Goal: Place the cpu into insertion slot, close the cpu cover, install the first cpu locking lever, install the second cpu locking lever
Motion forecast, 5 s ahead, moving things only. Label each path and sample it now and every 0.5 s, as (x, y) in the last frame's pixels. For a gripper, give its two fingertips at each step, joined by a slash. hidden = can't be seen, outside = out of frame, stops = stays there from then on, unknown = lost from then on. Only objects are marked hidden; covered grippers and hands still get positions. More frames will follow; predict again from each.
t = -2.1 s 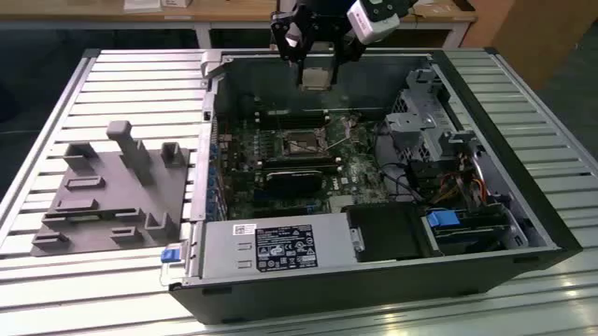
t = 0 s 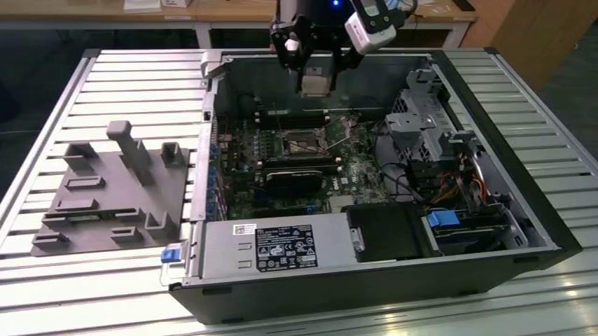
silver CPU chip: (315, 86) (313, 91) (312, 95) (311, 100) (311, 104) (310, 107) (310, 109) stops
gripper: (327, 96)/(301, 96) (326, 100)/(300, 100) (324, 104)/(299, 104) (323, 108)/(298, 108) (323, 112)/(298, 112) (322, 114)/(297, 115) (322, 117)/(298, 117) (323, 119)/(298, 117) stops

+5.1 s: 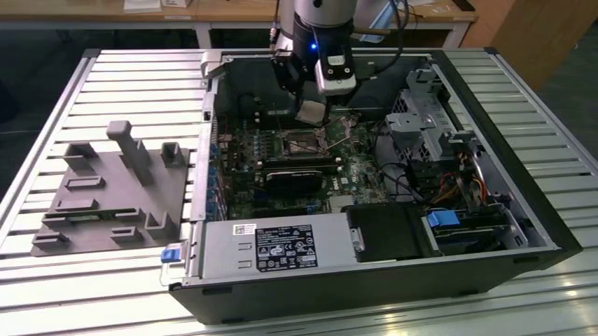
gripper: (325, 123)/(301, 116) (325, 124)/(302, 116) (325, 125)/(304, 115) (325, 126)/(305, 116) (326, 127)/(306, 116) (326, 129)/(307, 116) (325, 130)/(309, 116) (325, 132)/(310, 117) (325, 134)/(311, 118) (324, 136)/(312, 120) (323, 139)/(313, 122)

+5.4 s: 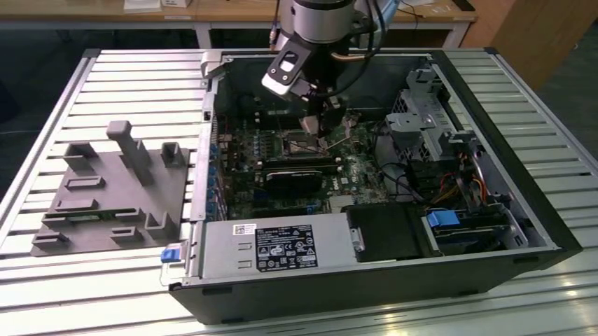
gripper: (322, 141)/(314, 124) (322, 144)/(315, 127) (322, 147)/(315, 130) (322, 149)/(315, 132) (320, 150)/(313, 133) (316, 150)/(310, 133) (315, 149)/(310, 133) (314, 150)/(309, 133) (313, 149)/(309, 132) stops

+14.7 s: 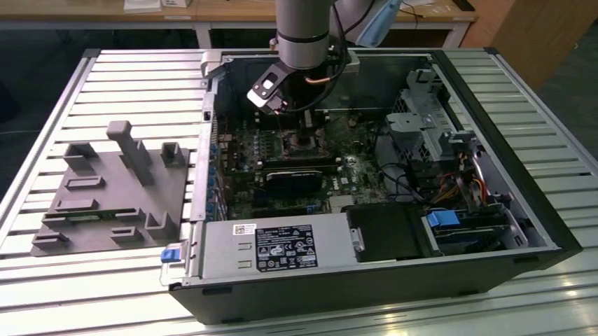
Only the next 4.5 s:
gripper: (304, 148)/(303, 142) (304, 145)/(304, 144) (303, 144)/(303, 144) (303, 144)/(303, 144) (303, 145)/(303, 145) (303, 145)/(303, 145) (303, 145)/(303, 145) (304, 142)/(304, 142) (304, 137)/(304, 137) (305, 130)/(305, 130)

